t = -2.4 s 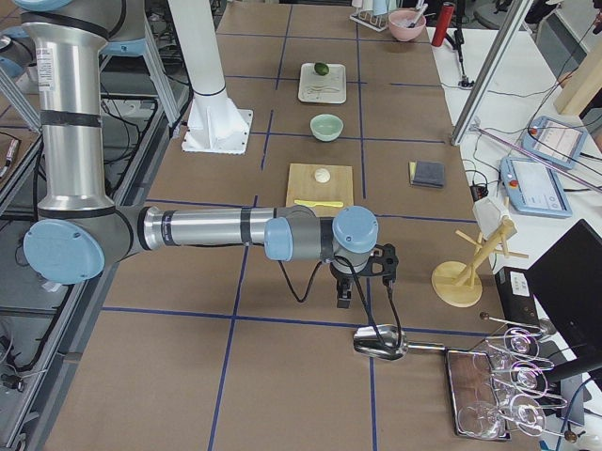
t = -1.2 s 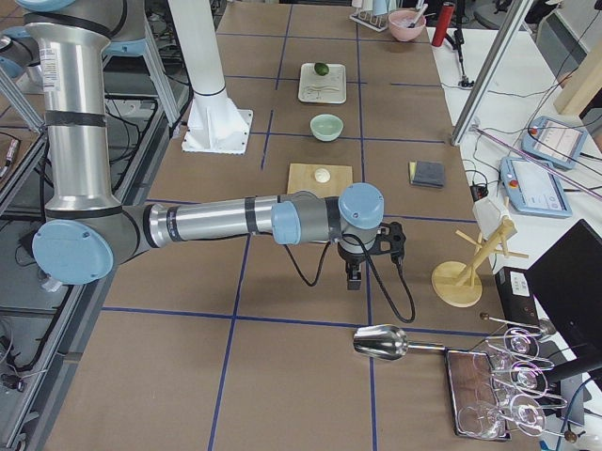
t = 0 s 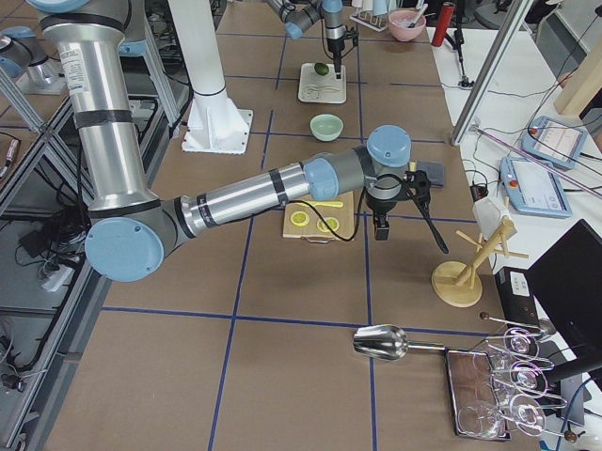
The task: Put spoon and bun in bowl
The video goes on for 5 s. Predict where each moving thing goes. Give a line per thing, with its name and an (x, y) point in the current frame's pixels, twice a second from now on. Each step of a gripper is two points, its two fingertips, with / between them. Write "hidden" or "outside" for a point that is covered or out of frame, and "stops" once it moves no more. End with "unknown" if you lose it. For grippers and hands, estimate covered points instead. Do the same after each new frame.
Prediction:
white spoon: (324, 89) (324, 89) (324, 89) (324, 89) (324, 89) (327, 86) (332, 83) (336, 83) (339, 88) (342, 93) (341, 108)
robot's left gripper: (337, 70)/(337, 79) (330, 83)/(330, 91) (330, 85)/(329, 93) (329, 87)/(329, 92) (329, 88)/(329, 90) (328, 80)/(328, 82) (334, 80)/(334, 82) (339, 82)/(340, 83) (342, 87)/(343, 88) (344, 93)/(346, 94) (345, 107)/(347, 107)
robot's right gripper: (375, 207)/(378, 236) (371, 187)/(371, 215) (365, 176)/(364, 203) (364, 174)/(363, 201) (363, 173)/(362, 200) (356, 171)/(355, 196) (343, 161)/(342, 183) (331, 162)/(330, 181) (324, 164)/(324, 181) (321, 167)/(321, 183) (321, 170)/(321, 176)

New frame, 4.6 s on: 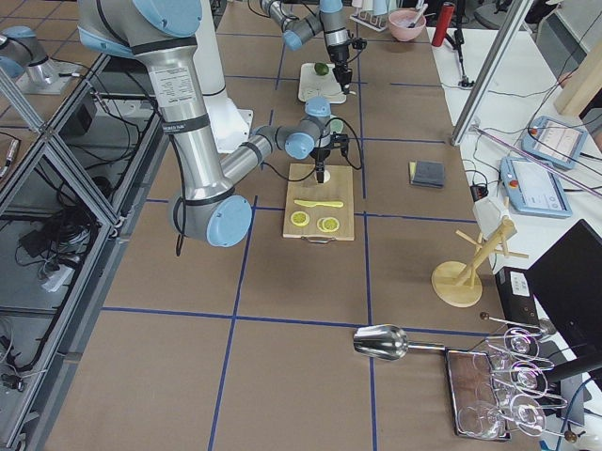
white round bun: (322, 175) (323, 171) (325, 168) (328, 165) (329, 153) (330, 136) (331, 120) (327, 122) (322, 125) stops
white spoon: (342, 94) (341, 110) (340, 116) (339, 118) (338, 120) stops
robot's left gripper: (344, 94)/(346, 95) (345, 109)/(347, 109) (342, 117)/(344, 117) (341, 116)/(343, 117) (342, 106)/(349, 110) (352, 82)/(357, 89) (363, 52)/(364, 62) (371, 26)/(369, 37) (374, 4)/(371, 16) (373, 0)/(369, 13) outside/(364, 5)
robot's right gripper: (321, 167)/(321, 182) (321, 170)/(321, 175) (324, 167)/(324, 171) (326, 165)/(326, 168) (328, 154)/(328, 157) (332, 130)/(332, 132) (329, 119)/(330, 121) (326, 113)/(326, 117) (326, 103)/(325, 119) (329, 102)/(329, 120) (332, 103)/(331, 120)

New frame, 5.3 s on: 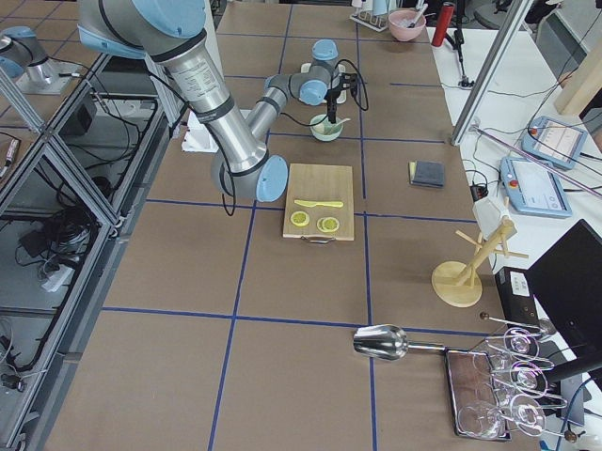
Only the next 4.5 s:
robot's left gripper: outside/(361, 2) outside outside/(338, 1) stops
robot's right gripper: (334, 105)/(333, 122) (342, 121)/(343, 138) (354, 145)/(358, 165) (358, 187)/(365, 212) (348, 249)/(356, 279) (334, 287)/(340, 320) (331, 294)/(335, 328) stops

